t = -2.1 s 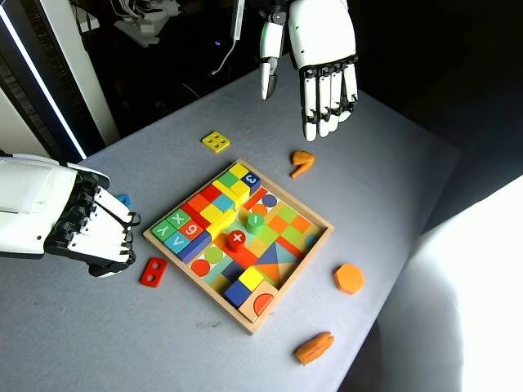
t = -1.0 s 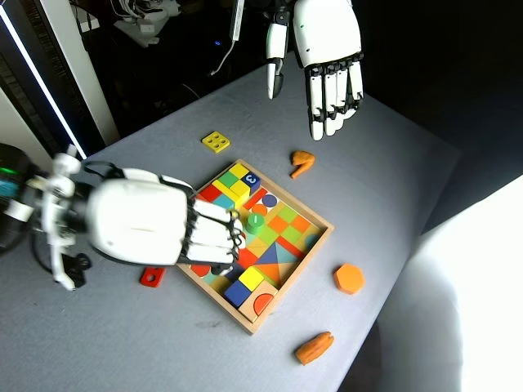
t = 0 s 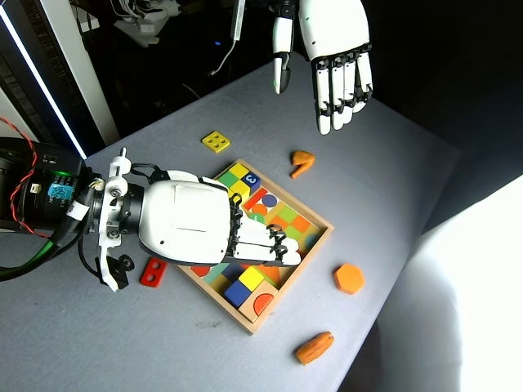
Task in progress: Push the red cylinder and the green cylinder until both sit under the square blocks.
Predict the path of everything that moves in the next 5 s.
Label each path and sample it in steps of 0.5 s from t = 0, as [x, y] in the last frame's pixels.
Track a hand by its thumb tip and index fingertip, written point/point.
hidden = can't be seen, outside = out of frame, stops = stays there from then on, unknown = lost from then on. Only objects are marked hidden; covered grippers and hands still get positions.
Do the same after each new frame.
left robot hand: [238, 207]/[283, 235] [236, 207]/[280, 233] [234, 206]/[278, 231] [230, 206]/[274, 230] [219, 208]/[263, 234] [210, 212]/[253, 240] [201, 219]/[245, 246] [192, 226]/[236, 252] [197, 218]/[242, 246] [219, 203]/[262, 230] [246, 191]/[287, 214]
right robot hand: [278, 92]/[324, 132] [274, 93]/[321, 134] [271, 95]/[317, 135] [267, 96]/[314, 137] [262, 97]/[312, 138] stops

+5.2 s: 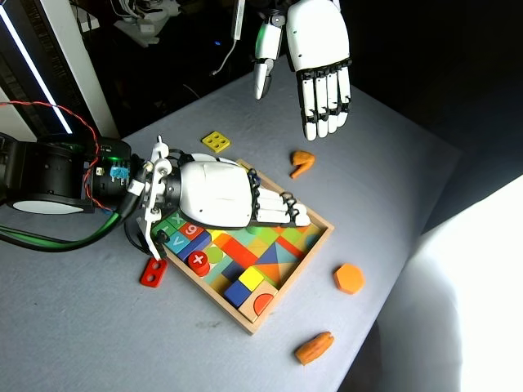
left robot hand: [257, 186]/[297, 207] [254, 189]/[295, 211] [252, 191]/[294, 215] [247, 194]/[289, 219] [231, 200]/[274, 224] [215, 210]/[256, 238] [204, 214]/[246, 241] [198, 218]/[240, 245] [197, 217]/[238, 244] [198, 215]/[239, 243] [194, 209]/[238, 239]

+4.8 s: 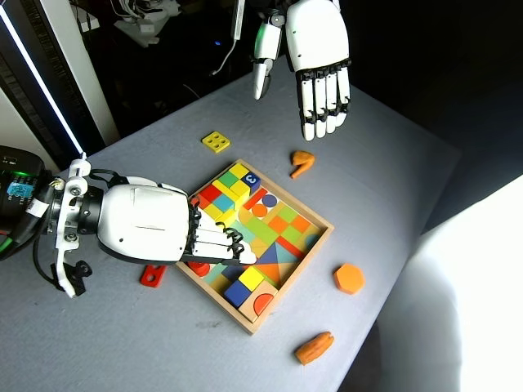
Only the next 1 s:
left robot hand: [199, 214]/[242, 243] [186, 203]/[233, 233] [114, 196]/[151, 223]
right robot hand: [257, 98]/[309, 139] [257, 98]/[309, 139] [266, 98]/[289, 118]

